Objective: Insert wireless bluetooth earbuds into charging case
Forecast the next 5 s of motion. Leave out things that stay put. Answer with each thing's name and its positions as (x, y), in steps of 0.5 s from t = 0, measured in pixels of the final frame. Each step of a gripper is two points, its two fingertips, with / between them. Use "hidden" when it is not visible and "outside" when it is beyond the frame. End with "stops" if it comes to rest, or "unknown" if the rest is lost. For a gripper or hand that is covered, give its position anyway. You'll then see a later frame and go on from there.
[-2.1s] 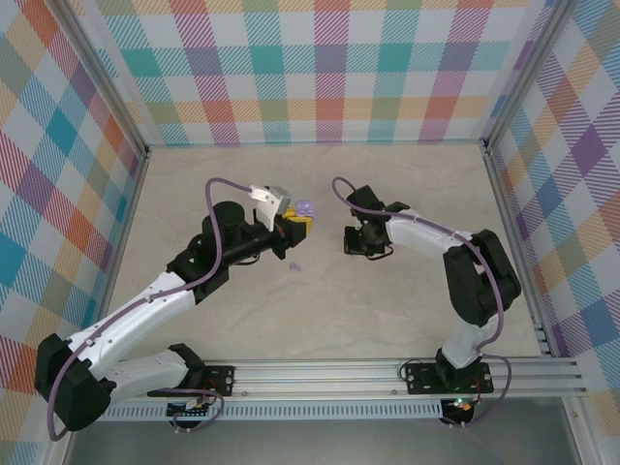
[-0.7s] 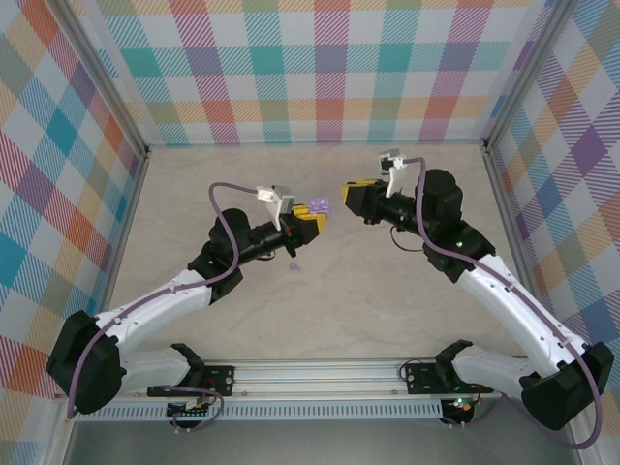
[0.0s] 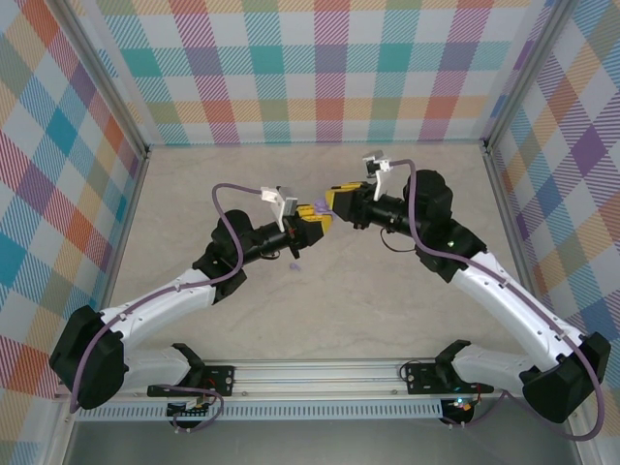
robot's right gripper: (330, 189)/(335, 187) (326, 191)/(331, 188) (326, 192)/(331, 189) (326, 194)/(331, 190) (325, 195)/(331, 192) (322, 198)/(331, 192) (325, 197)/(339, 188) (329, 204)/(337, 198) (324, 208)/(330, 203) (322, 209)/(326, 206) (320, 213)/(326, 208)

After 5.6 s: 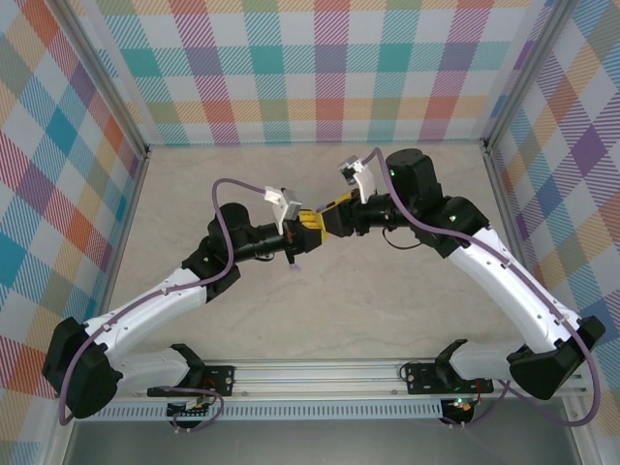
purple earbud charging case: (323, 216) (324, 216) (324, 216) (324, 217) (320, 213) (305, 208) stops
purple earbud: hidden hidden (328, 218) (328, 219) (325, 214) (311, 210) stops
purple earbud: (294, 266) (294, 266) (294, 266) (294, 266) (294, 266) (294, 266) (294, 266) (294, 266) (296, 266) (303, 265) (314, 263)
robot's left gripper: (327, 219)/(330, 225) (327, 219)/(330, 225) (327, 220)/(330, 226) (328, 221)/(331, 227) (320, 216)/(324, 221) (303, 210)/(308, 216) (300, 212)/(304, 219) stops
robot's right gripper: (321, 213)/(332, 204) (327, 207)/(336, 201) (332, 206)/(334, 205) (331, 209)/(333, 208) (348, 203)/(355, 200) (340, 222)/(349, 220) (310, 251)/(320, 250) (287, 262)/(299, 258) (291, 266)/(303, 260) (301, 261)/(307, 258) (332, 255)/(339, 252)

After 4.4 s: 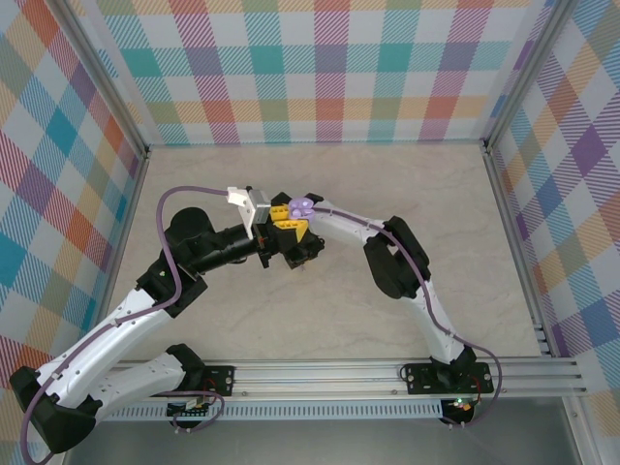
purple earbud: (300, 265) (312, 264) (323, 262) (332, 261) (331, 261) (329, 262) (327, 263) (324, 264) stops
robot's right gripper: (300, 261)/(306, 258) (330, 255)/(337, 253) (332, 255)/(342, 251) (330, 257)/(338, 254) (325, 262)/(334, 257) (322, 261)/(336, 255) (325, 258)/(336, 256) (327, 260)/(333, 258) (321, 261)/(325, 258) (314, 262)/(328, 255) (314, 254)/(326, 253)

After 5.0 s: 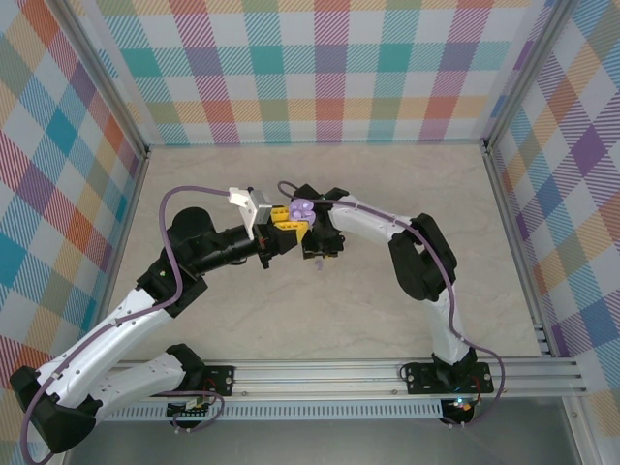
purple earbud charging case: (301, 212) (301, 212) (301, 212) (301, 212) (300, 214) (299, 219) (299, 225) (305, 227) (316, 229) (325, 230) (325, 229)
purple earbud: (307, 215) (307, 215) (307, 215) (307, 215) (306, 217) (304, 222) (303, 227) (309, 229) (320, 231) (329, 231) (329, 231)
purple earbud: (319, 264) (319, 264) (319, 264) (319, 265) (324, 263) (336, 257) (347, 251) hidden hidden hidden hidden
robot's left gripper: (301, 215)/(305, 222) (301, 215)/(305, 222) (301, 215)/(304, 222) (299, 215)/(303, 222) (299, 215)/(303, 222) (294, 214)/(299, 219) (296, 225)/(301, 228) (304, 238)/(309, 240) (319, 234)/(323, 237) (324, 232)/(327, 236) (325, 232)/(328, 236)
robot's right gripper: (314, 254)/(326, 253) (317, 258)/(327, 257) (317, 261)/(327, 260) (318, 261)/(326, 260) (320, 260)/(325, 259) (340, 255)/(345, 255) (353, 244)/(358, 244) (352, 227)/(357, 227) (343, 207)/(349, 206) (337, 206)/(343, 204) (332, 210)/(337, 208)

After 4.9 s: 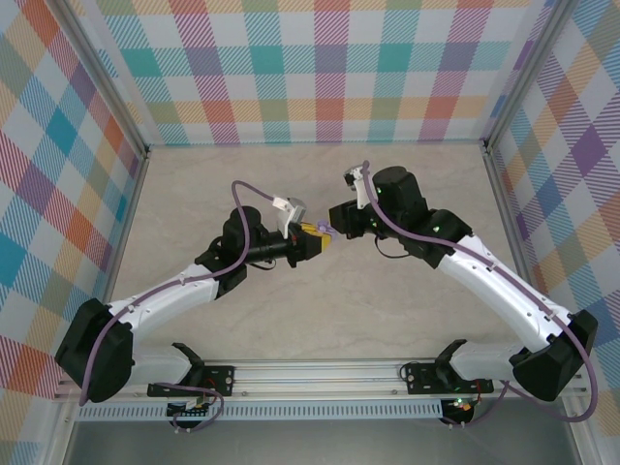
purple earbud charging case: (325, 230) (325, 225) (324, 224) (324, 223) (324, 221) (324, 220) (324, 218) (321, 217) stops
robot's left gripper: (325, 232)/(328, 236) (326, 227)/(329, 231) (326, 227)/(329, 231) (326, 227)/(329, 230) (325, 224)/(328, 228) (325, 222)/(328, 225) (325, 221)/(329, 224) (323, 219)/(327, 223) (319, 220)/(323, 224) stops
robot's right gripper: (333, 210)/(338, 208) (330, 212)/(336, 209) (329, 213)/(335, 210) (327, 211)/(333, 209) (327, 209)/(333, 207) (328, 208)/(334, 206) (328, 209)/(333, 206) (326, 209)/(332, 206) (323, 210)/(328, 207) (319, 212)/(325, 208) (317, 218)/(326, 211)

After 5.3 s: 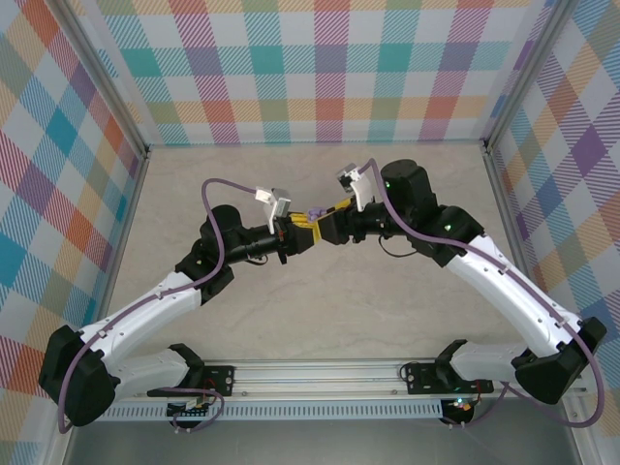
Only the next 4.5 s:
purple earbud charging case: (317, 217) (316, 219) (317, 221) (321, 226) (323, 226) (324, 227) (325, 229) (326, 214) hidden (331, 242)
robot's left gripper: (318, 220)/(321, 225) (316, 220)/(319, 225) (317, 223)/(319, 229) (322, 229)/(324, 235) (324, 228)/(326, 235) (325, 228)/(327, 234) (325, 227)/(327, 234) (324, 217)/(328, 221) (329, 218)/(334, 218) (330, 239)/(336, 239)
robot's right gripper: (317, 220)/(331, 210) (332, 210)/(349, 199) (347, 208)/(357, 204) (335, 212)/(339, 210) (331, 213)/(335, 211) (332, 213)/(336, 211) (334, 214)/(337, 211) (354, 207)/(362, 205) (363, 208)/(372, 206) (366, 211)/(375, 209)

